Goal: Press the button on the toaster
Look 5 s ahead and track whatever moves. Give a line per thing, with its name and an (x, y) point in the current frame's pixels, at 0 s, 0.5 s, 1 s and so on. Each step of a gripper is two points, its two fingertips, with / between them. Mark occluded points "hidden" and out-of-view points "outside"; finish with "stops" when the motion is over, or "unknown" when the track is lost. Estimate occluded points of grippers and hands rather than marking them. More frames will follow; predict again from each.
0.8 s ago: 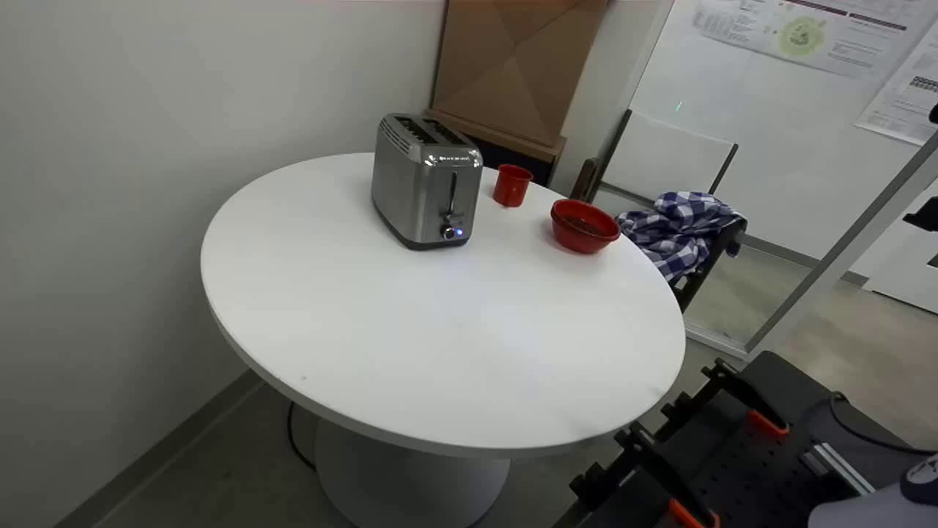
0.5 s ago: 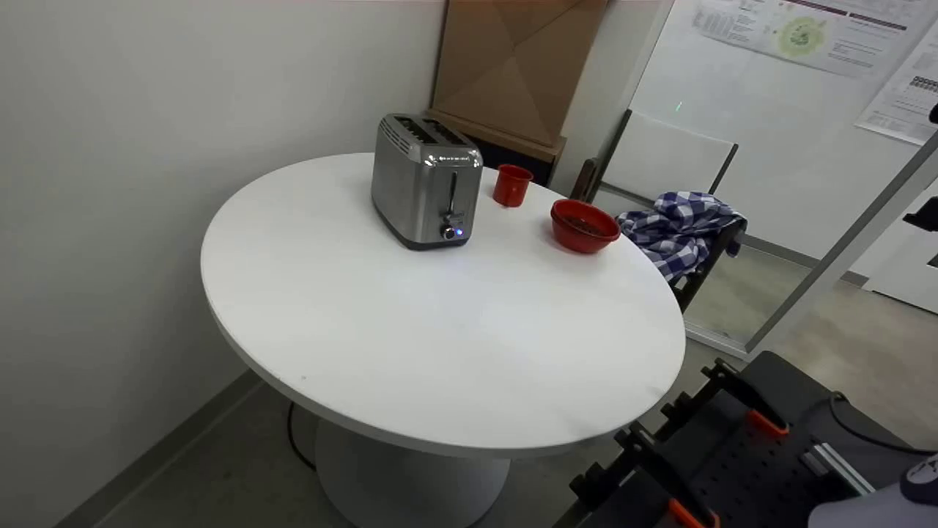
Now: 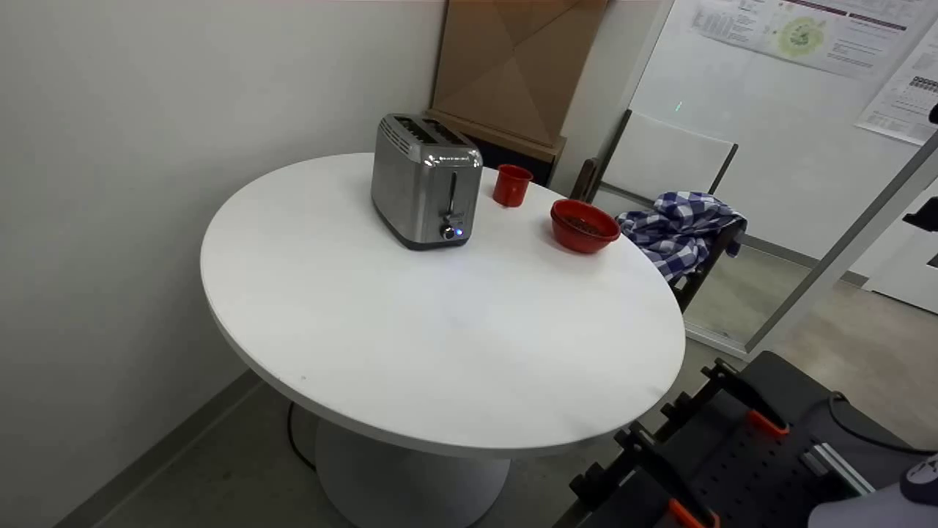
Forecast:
toaster lever: (454, 216) (454, 216) (454, 216) (454, 216) (454, 216) (454, 216) (454, 216) (454, 216) (454, 216) (457, 194) (459, 185)
black robot gripper: outside (611, 65)/(652, 66) (569, 126)/(609, 120) (525, 190)/(563, 177) (502, 216)/(521, 211) (480, 239)/(484, 239) (467, 237)/(471, 237) (461, 236)/(465, 236) (456, 235)/(460, 235) (452, 234)/(457, 234) (460, 259)/(469, 261)

